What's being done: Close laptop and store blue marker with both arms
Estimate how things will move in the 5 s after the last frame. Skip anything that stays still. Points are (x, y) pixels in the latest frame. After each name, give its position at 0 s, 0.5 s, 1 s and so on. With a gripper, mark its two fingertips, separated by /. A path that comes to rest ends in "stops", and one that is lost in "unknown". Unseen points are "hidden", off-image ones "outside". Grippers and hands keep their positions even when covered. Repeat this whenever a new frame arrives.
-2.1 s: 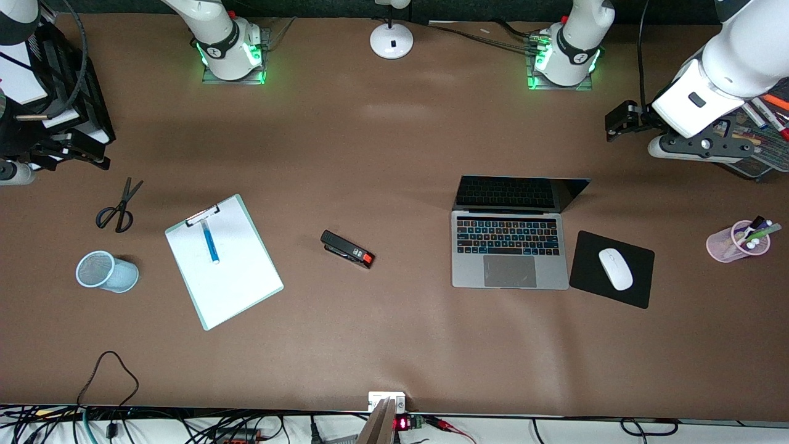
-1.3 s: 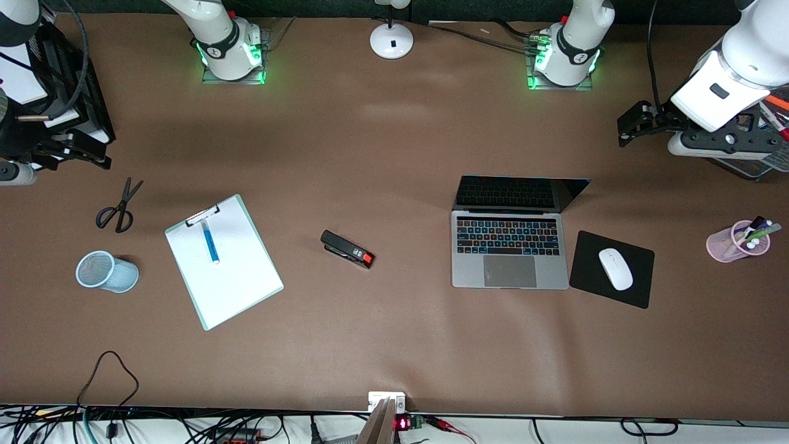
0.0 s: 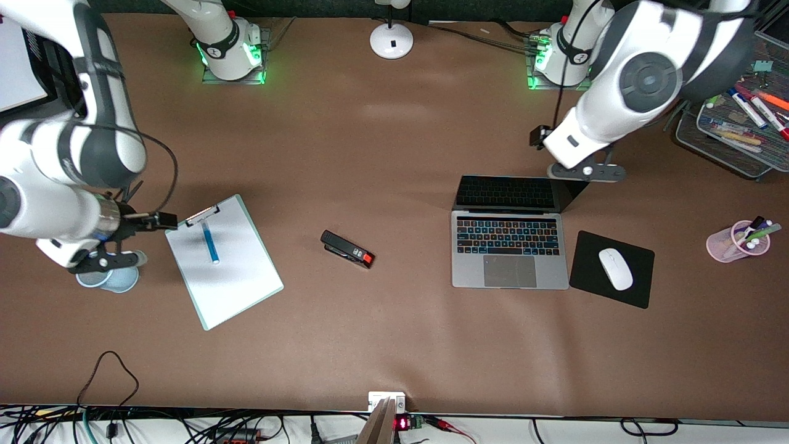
silver laptop: (514, 232) (514, 232) (514, 233) (513, 241) (512, 249) stops
blue marker: (210, 242) (210, 242) (210, 242) (210, 242) (210, 242) (210, 242) (210, 242) (210, 242) (210, 242) (204, 245) (189, 254)
robot's left gripper: (540, 146)/(582, 148) (520, 155)/(558, 152) (506, 172)/(543, 169) (499, 193)/(534, 191) (493, 217)/(529, 214) (495, 245)/(530, 244) (492, 264)/(525, 261) (490, 270)/(522, 267) (525, 278)/(561, 273) (571, 251)/(613, 243) (588, 204)/(638, 203)
robot's right gripper: (133, 231)/(172, 226) (165, 251)/(201, 243) (181, 259)/(213, 248) (187, 263)/(218, 249) (193, 265)/(220, 253) (198, 264)/(218, 255) (205, 263)/(221, 255) (208, 262)/(219, 256) (211, 260)/(216, 258) (210, 262)/(215, 260) (192, 276)/(198, 273)

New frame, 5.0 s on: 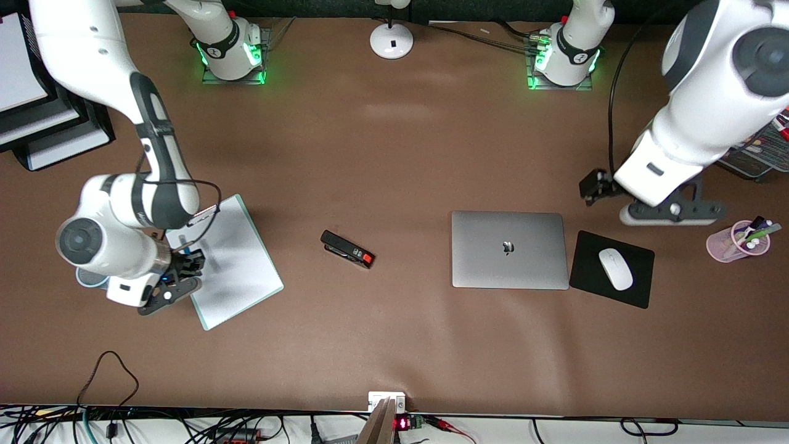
blue marker: (189, 254) hidden (118, 276) (113, 277) (108, 277) (104, 274) (104, 268) (106, 264) (106, 262) (104, 258) (101, 254)
robot's left gripper: (588, 202)/(638, 201) (607, 168)/(660, 170) (637, 147)/(689, 151) (653, 143)/(705, 145) (665, 141)/(718, 143) (662, 141)/(716, 143) (662, 141)/(715, 143) (657, 140)/(710, 144) stops
robot's right gripper: (192, 276)/(197, 273) (143, 281)/(149, 276) (120, 283)/(126, 277) (115, 289)/(121, 283) (100, 293)/(105, 286) (108, 274)/(111, 267) (106, 267)/(108, 260) (107, 260)/(109, 254) (111, 256)/(113, 249) (109, 250)/(111, 244) (106, 245)/(107, 239)

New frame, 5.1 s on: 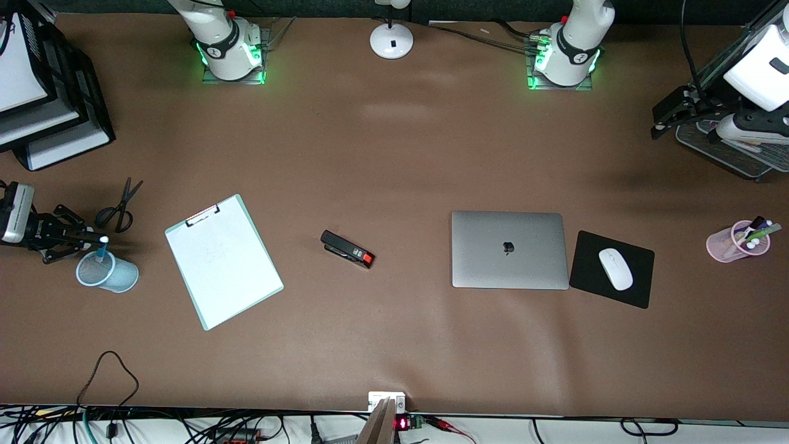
blue marker: (100, 253) (99, 254) (101, 259) (103, 264) stops
robot's left gripper: (654, 135)/(708, 140) (652, 134)/(705, 138) (655, 135)/(707, 139) (654, 141)/(706, 144) (656, 144)/(707, 147) (656, 144)/(707, 147) (653, 143)/(705, 147) (641, 156)/(690, 160) (630, 165)/(679, 170) (629, 169)/(677, 174) (637, 160)/(687, 165)
robot's right gripper: (106, 244)/(106, 238) (104, 247)/(104, 241) (103, 251)/(104, 245) (105, 254)/(106, 249) (100, 261)/(103, 245) (76, 272)/(88, 235) (71, 264)/(90, 225) (73, 248)/(102, 218) (89, 226)/(126, 211) (80, 186)/(126, 181) (48, 167)/(97, 164)

